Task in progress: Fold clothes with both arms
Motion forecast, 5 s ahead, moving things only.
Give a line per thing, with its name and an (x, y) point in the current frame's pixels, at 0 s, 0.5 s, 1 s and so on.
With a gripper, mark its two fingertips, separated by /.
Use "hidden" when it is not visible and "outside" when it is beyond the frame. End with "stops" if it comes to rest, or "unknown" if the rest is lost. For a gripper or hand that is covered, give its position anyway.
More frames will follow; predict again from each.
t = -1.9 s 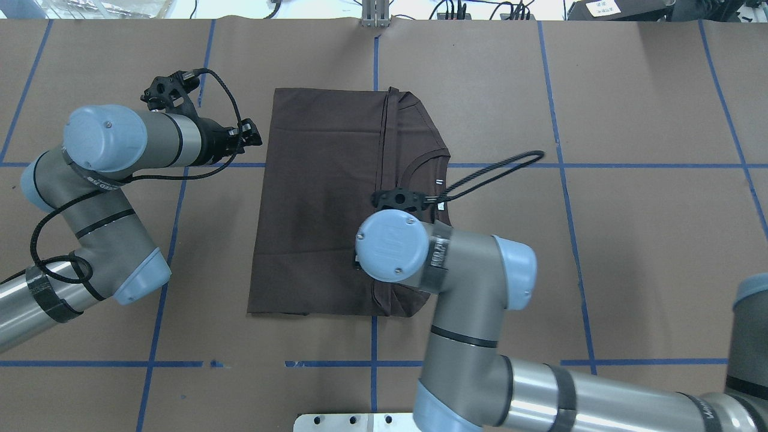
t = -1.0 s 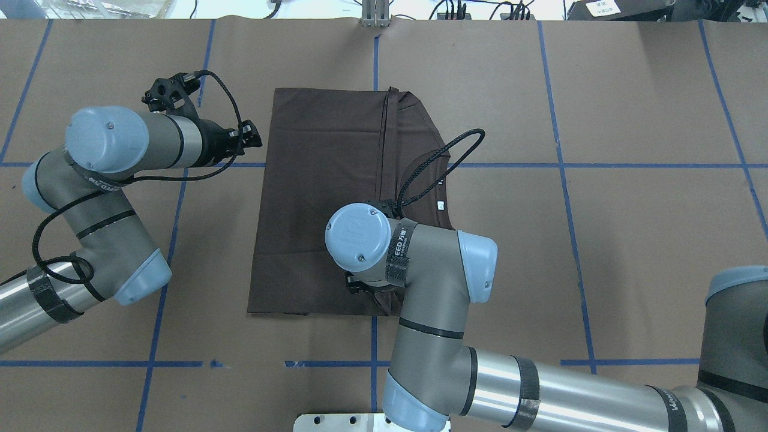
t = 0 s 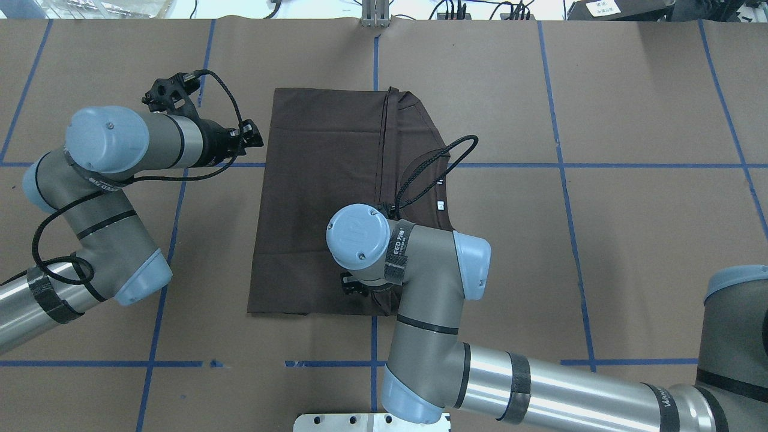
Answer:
robot's left gripper: (245, 150)/(261, 142) (246, 149)/(262, 141) (249, 149)/(266, 141) (250, 148)/(267, 140) (250, 148)/(267, 140) (249, 149)/(266, 140) (248, 149)/(265, 140) (248, 149)/(265, 140) (281, 186)/(296, 175) (299, 286)/(314, 274) (267, 318)/(285, 303)
robot's right gripper: (368, 290)/(412, 280) (397, 292)/(441, 281) (451, 295)/(497, 280) (421, 287)/(467, 290) (392, 286)/(428, 309) (397, 294)/(422, 315) (399, 298)/(413, 310) (404, 302)/(405, 303) (411, 300)/(411, 301) (422, 303)/(422, 303) (422, 303)/(423, 303)

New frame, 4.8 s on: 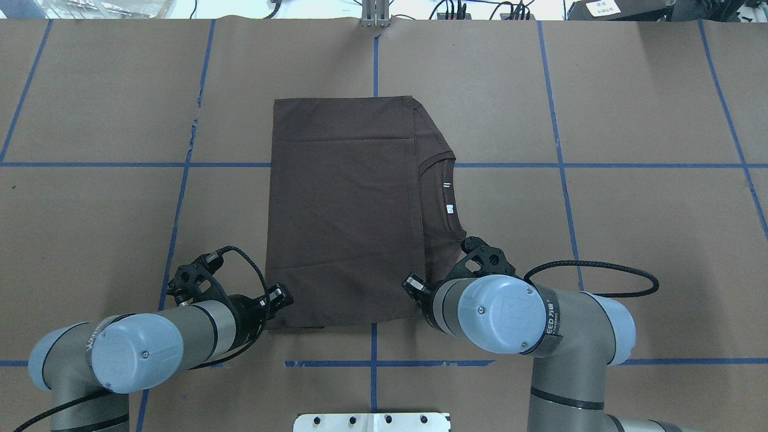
dark brown T-shirt: (359, 211) (359, 211) (359, 211) (359, 211) (359, 212) (364, 222) (376, 242) (377, 223) (378, 206) (379, 201) (378, 198)
robot's left gripper: (274, 312)/(292, 298) (263, 323)/(281, 308) (263, 325)/(280, 311) (267, 324)/(280, 313) (280, 318)/(281, 317) (286, 319)/(287, 318) (298, 326)/(299, 325) (296, 269)/(298, 268) (297, 225)/(299, 224) (295, 179)/(296, 178) (299, 163)/(300, 163)
robot's right gripper: (422, 303)/(423, 303) (422, 302)/(423, 303) (422, 303)/(422, 303) (421, 303)/(422, 304) (422, 303)/(422, 304) (425, 313)/(426, 314) (453, 313)/(454, 314) (443, 234)/(443, 234) (443, 197)/(443, 198) (438, 179)/(439, 180) (431, 165)/(432, 165)

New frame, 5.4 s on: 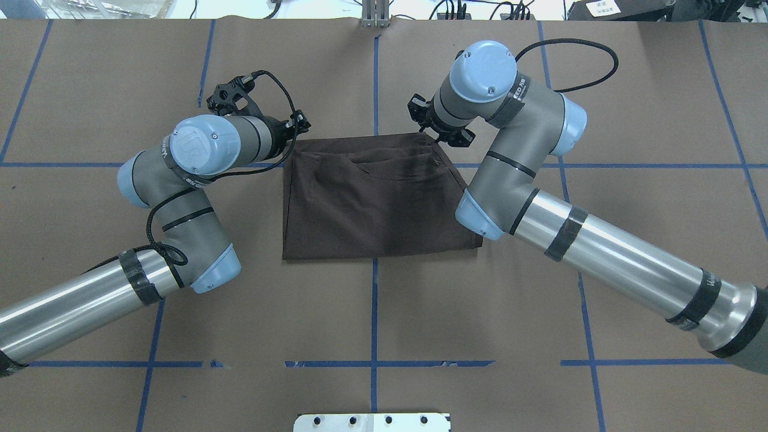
robot's left gripper: (287, 139)/(303, 129) (269, 127)/(302, 104) (199, 114)/(238, 103) (26, 66)/(69, 77) outside outside outside outside outside outside outside
robot's right gripper: (424, 129)/(437, 138) (427, 94)/(464, 115) (535, 59)/(573, 79) (705, 26)/(751, 34) outside outside outside outside outside outside outside

